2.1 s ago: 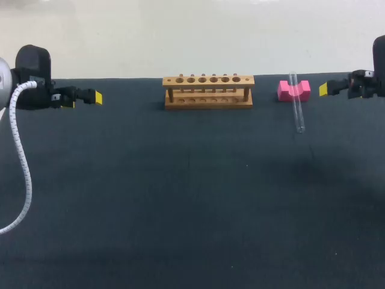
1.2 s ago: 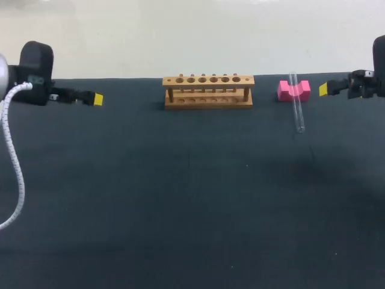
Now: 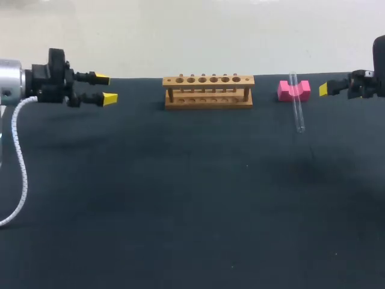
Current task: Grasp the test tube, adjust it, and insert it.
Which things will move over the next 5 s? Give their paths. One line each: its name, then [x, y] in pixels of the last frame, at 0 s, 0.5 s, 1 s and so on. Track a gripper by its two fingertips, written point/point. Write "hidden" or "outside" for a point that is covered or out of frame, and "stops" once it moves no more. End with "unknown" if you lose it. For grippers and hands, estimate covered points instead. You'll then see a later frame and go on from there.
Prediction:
robot's left gripper: [108, 82]/[116, 99] [121, 82]/[125, 99] [124, 81]/[128, 99] [124, 81]/[128, 99] [124, 81]/[128, 99] [125, 84]/[128, 96] [126, 89]/[126, 90] [126, 89]/[126, 91] [124, 83]/[128, 97] stops
robot's right gripper: [321, 93]/[348, 96] [321, 93]/[348, 96] [321, 93]/[348, 96] [321, 93]/[348, 96] [311, 90]/[342, 90] [296, 90]/[325, 91] [290, 89]/[320, 88] [291, 93]/[321, 89] [290, 92]/[321, 88] [290, 92]/[320, 90] [287, 91]/[318, 92]

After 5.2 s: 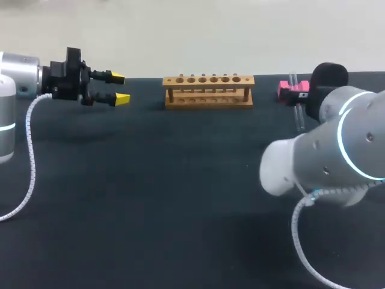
clear glass test tube: [297, 102] [297, 102] [297, 102] [297, 102] [297, 102] [297, 102] [297, 102] [299, 101] [298, 95] [288, 84] [275, 77]
robot's right gripper: [283, 93]/[315, 94] [279, 97]/[311, 100] [278, 101]/[310, 103] [279, 102]/[311, 102] [279, 104]/[311, 104] [281, 106]/[312, 106] [287, 107]/[307, 106] [294, 107]/[302, 107] [293, 98]/[300, 99] [281, 85]/[289, 85] [271, 80]/[279, 81]

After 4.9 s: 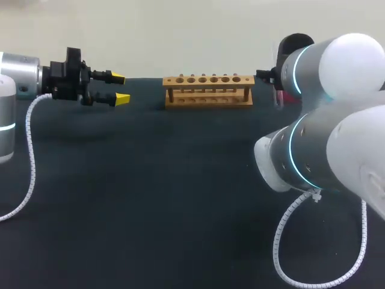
clear glass test tube: [276, 76] [270, 77] [262, 78] [244, 81] [227, 85] [219, 88] [217, 90] [218, 92] [218, 93] [219, 91] [220, 85]
robot's right gripper: [270, 80]/[278, 80] [271, 80]/[279, 80] [256, 82]/[263, 83] [236, 85]/[244, 87] [218, 91]/[226, 92] [213, 94]/[220, 95] [212, 97]/[219, 98] [212, 99]/[219, 101] [211, 102]/[218, 104] [211, 103]/[218, 104] [212, 92]/[219, 93]

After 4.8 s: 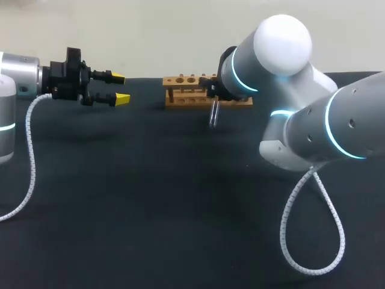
clear glass test tube: [220, 88] [221, 81] [224, 73] [233, 75] [242, 77] [243, 78] [244, 81] [244, 83] stops
robot's right gripper: [212, 97]/[219, 99] [214, 90]/[221, 92] [218, 82]/[225, 83] [228, 87]/[237, 88] [235, 86]/[244, 87] stops

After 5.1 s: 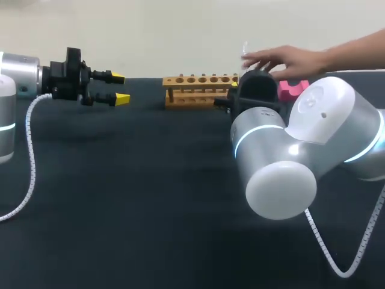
clear glass test tube: [242, 84] [242, 84] [242, 83] [238, 80] [233, 81] [227, 85] [225, 87] [223, 89] [221, 91] [220, 94] [220, 94]
robot's right gripper: [236, 88]/[245, 89] [237, 88]/[245, 89] [237, 89]/[246, 90] [235, 82]/[243, 83] [226, 84]/[234, 85] [220, 89]/[227, 89] [219, 91]/[226, 92] [217, 94]/[225, 94] [216, 97]/[223, 98] [214, 101]/[221, 102] [213, 103]/[220, 104]

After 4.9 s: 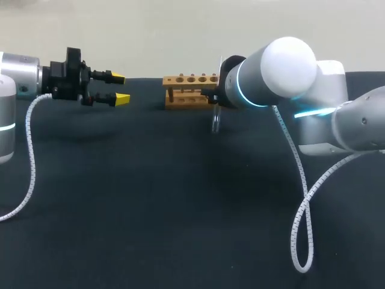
clear glass test tube: [220, 95] [221, 90] [224, 79] [229, 78] [233, 82] [235, 82] [235, 82] [235, 82] [235, 79] [235, 70] [234, 56]
robot's right gripper: [213, 103]/[220, 104] [214, 97]/[221, 99] [218, 87]/[225, 88] [224, 84]/[232, 86] [228, 87]/[236, 88] [229, 87]/[237, 88] [229, 87]/[237, 88] [229, 87]/[237, 88] [229, 87]/[237, 88] [229, 77]/[237, 78] [228, 58]/[237, 59]

